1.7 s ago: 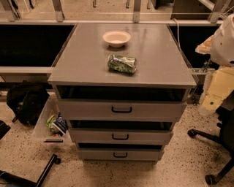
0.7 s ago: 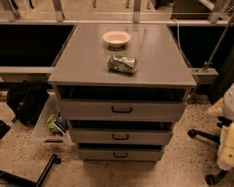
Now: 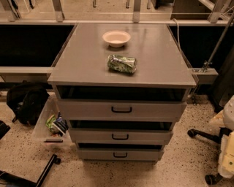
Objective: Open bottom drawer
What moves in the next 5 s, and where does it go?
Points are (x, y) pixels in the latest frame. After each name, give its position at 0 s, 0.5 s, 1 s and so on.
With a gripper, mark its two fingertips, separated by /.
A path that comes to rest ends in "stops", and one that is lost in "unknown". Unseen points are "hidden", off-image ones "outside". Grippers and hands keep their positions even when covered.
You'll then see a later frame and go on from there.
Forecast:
robot gripper: (210, 122)/(223, 175) (208, 134)/(218, 181) (207, 146)/(214, 186) (205, 143)/(210, 186) (194, 149)/(200, 186) (185, 156)/(192, 186) (175, 162)/(183, 186) (168, 166)/(177, 186) (166, 167)/(174, 186) (165, 167)/(170, 186) (168, 162)/(166, 186)

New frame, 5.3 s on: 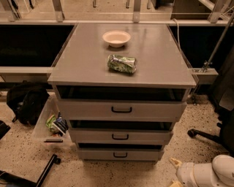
robot gripper: (170, 159)/(163, 186) (173, 156)/(158, 186) (174, 154)/(156, 186) (174, 155)/(156, 186) (171, 159)/(157, 186) (169, 157)/(155, 186) (167, 157)/(154, 186) (168, 158)/(156, 186) (168, 159)/(157, 186) (160, 158)/(153, 185) (152, 157)/(146, 183)

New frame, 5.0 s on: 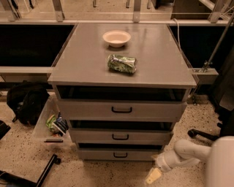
robot gripper: (152, 157)/(146, 183) (148, 157)/(144, 184) (145, 158)/(141, 185) (145, 161)/(141, 186) (152, 171)/(145, 186) (156, 169)/(146, 186) (150, 163)/(141, 186) (143, 152)/(134, 179) (141, 148)/(131, 175) (141, 147)/(130, 172) (141, 145)/(129, 169)

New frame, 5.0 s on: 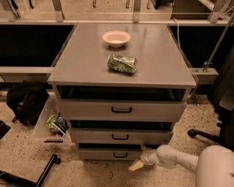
robot gripper: (141, 145)/(129, 169) (140, 146)/(127, 171) (139, 146)/(127, 173) (139, 147)/(127, 173) (139, 147)/(127, 172) (139, 147)/(127, 171) (138, 147)/(129, 164) (138, 147)/(130, 161) (138, 148)/(131, 160) (137, 149)/(131, 160) (135, 152)/(132, 161)

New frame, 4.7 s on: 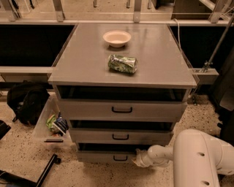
gray drawer with black handle: (120, 154) (120, 156) (120, 156) (120, 157) (120, 158) (120, 159) (120, 160) (120, 161) (120, 162) stops
robot gripper: (137, 149)/(132, 160) (134, 153)/(132, 161) (133, 154)/(132, 161) (133, 156)/(131, 162) (134, 157)/(132, 164) (134, 160)/(132, 166) (134, 162)/(132, 169) (134, 163)/(132, 170) (134, 165)/(133, 171) (135, 167)/(133, 174) (135, 168)/(132, 175)

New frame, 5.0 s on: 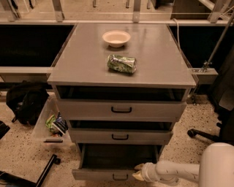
gray drawer with black handle: (120, 163) (120, 164) (120, 165) (120, 166) (120, 167) (120, 167) (120, 167) (120, 168) stops
robot gripper: (135, 168)/(132, 175) (135, 170)/(133, 177) (136, 172)/(133, 179) (136, 173)/(134, 180) (136, 175)/(134, 182) (136, 175)/(134, 182) (137, 176)/(134, 183) (137, 178)/(135, 184) (137, 179)/(135, 186) (138, 180)/(136, 186) (138, 182)/(136, 186)

